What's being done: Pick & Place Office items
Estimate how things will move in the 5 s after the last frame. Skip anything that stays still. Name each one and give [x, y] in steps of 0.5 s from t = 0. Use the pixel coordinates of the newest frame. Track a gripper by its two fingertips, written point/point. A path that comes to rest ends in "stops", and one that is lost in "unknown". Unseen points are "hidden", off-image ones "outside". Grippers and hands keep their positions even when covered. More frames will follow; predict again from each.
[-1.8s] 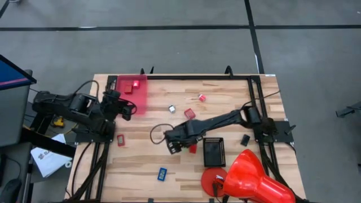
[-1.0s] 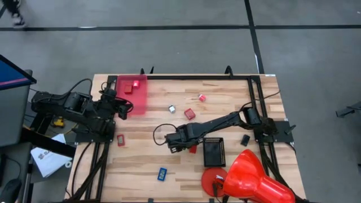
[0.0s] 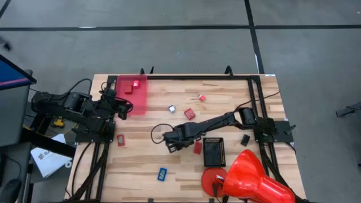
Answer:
green and white pencil sharpener: hidden hidden [162, 122] [156, 121] [154, 120] [154, 120] [156, 117] [158, 115] hidden hidden hidden
robot's left gripper: [127, 102]/[132, 105] [126, 102]/[131, 105] [123, 106]/[128, 109] [146, 112]/[150, 114] [151, 113]/[152, 114] [150, 108]/[152, 110] [152, 111]/[154, 112] [158, 112]/[160, 113] [159, 110]/[161, 111] [147, 104]/[149, 105] [139, 108]/[142, 109]
robot's right gripper: [180, 146]/[185, 144] [176, 142]/[180, 140] [159, 129]/[163, 127] [152, 125]/[155, 123] [152, 127]/[155, 124] [153, 128]/[156, 125] [155, 121]/[158, 119] [155, 119]/[158, 117] [155, 119]/[158, 116] [155, 122]/[161, 117] [176, 122]/[183, 115]

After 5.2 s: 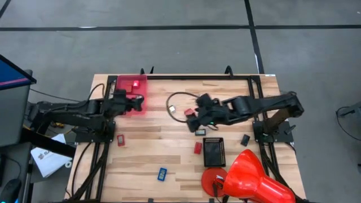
robot's left gripper: [140, 97]/[143, 97] [135, 95]/[139, 94] [133, 93]/[137, 92] [132, 91]/[136, 91] [133, 90]/[139, 89] [150, 92]/[154, 95] [163, 117]/[165, 124] [169, 105]/[173, 115] [170, 104]/[174, 112] [165, 107]/[174, 108] [169, 108]/[175, 106]
robot's right gripper: [187, 115]/[195, 110] [203, 113]/[212, 108] [211, 117]/[220, 112] [213, 117]/[222, 113] [213, 117]/[222, 113] [214, 118]/[223, 114] [220, 112]/[228, 109] [221, 111]/[230, 107] stops

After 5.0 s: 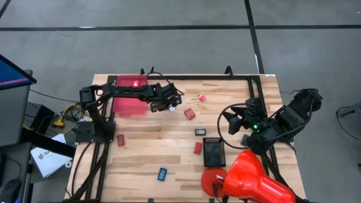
gray and white pencil sharpener: [172, 109] [172, 109] [172, 109] [172, 109] [173, 108] [173, 108] [173, 109] [171, 109] [170, 103] hidden [137, 98]
robot's left gripper: [169, 108]/[175, 106] [171, 111]/[177, 108] [170, 111]/[176, 108] [171, 109]/[176, 106] [170, 109]/[174, 106] [171, 108]/[174, 107] [169, 109]/[175, 107] [169, 112]/[174, 110] [169, 112]/[173, 110] [150, 84]/[155, 83] [128, 97]/[133, 97]

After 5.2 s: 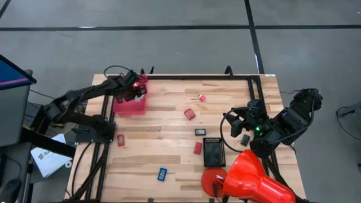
robot's left gripper: [136, 97]/[140, 96] [135, 96]/[139, 95] [136, 91]/[141, 89] [138, 81]/[143, 80] [155, 98]/[157, 101] [152, 89]/[154, 93] [148, 89]/[149, 93] [148, 90]/[149, 94] [148, 90]/[149, 93] stops
robot's right gripper: [223, 113]/[231, 108] [223, 113]/[231, 109] [223, 111]/[230, 108] [223, 112]/[230, 108] [223, 116]/[231, 111] [215, 105]/[223, 99] [199, 101]/[206, 96] [196, 100]/[202, 94] [198, 96]/[203, 91] [200, 101]/[206, 96] [197, 100]/[203, 95]

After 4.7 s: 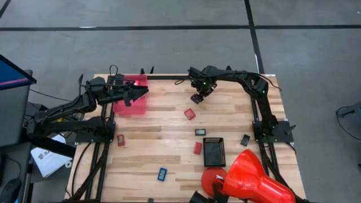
pink and white pencil sharpener: hidden [201, 96] [197, 96] [176, 96] [156, 95] [148, 94] [149, 93] [150, 90] [149, 84] [148, 78] [148, 73]
robot's left gripper: [148, 88]/[148, 90] [148, 88]/[148, 90] [148, 88]/[148, 90] [140, 95]/[144, 96] [128, 97]/[132, 98] [145, 92]/[149, 101] [147, 90]/[151, 102] [147, 89]/[151, 99] [141, 81]/[149, 90] [144, 79]/[153, 86] [142, 76]/[152, 82]
robot's right gripper: [199, 101]/[205, 97] [196, 99]/[202, 95] [197, 100]/[200, 98] [174, 98]/[177, 96] [152, 93]/[153, 93] [145, 94]/[146, 94] [147, 94]/[148, 94] [148, 89]/[149, 89] [146, 82]/[148, 82] [146, 73]/[148, 74] [146, 71]/[148, 72]

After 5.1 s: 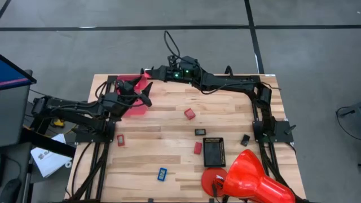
pink and white pencil sharpener: [148, 73] [146, 78] [146, 77] [146, 76] [145, 78] [145, 77] [145, 76] [144, 76] [141, 76] [130, 69] [127, 81]
robot's left gripper: [142, 76]/[152, 81] [142, 75]/[151, 81] [145, 77]/[149, 79] [146, 77]/[150, 80] [143, 75]/[151, 79] [143, 74]/[150, 78] [144, 75]/[148, 77] [144, 74]/[149, 78] [144, 75]/[149, 77] [131, 67]/[136, 69] [119, 73]/[124, 75]
robot's right gripper: [146, 72]/[148, 72] [145, 76]/[146, 77] [145, 76]/[146, 77] [144, 75]/[145, 76] [144, 77]/[145, 77] [144, 76]/[145, 77] [144, 76]/[145, 77] [143, 78]/[144, 79] [143, 78]/[144, 79] [141, 86]/[142, 86] [159, 97]/[162, 94]

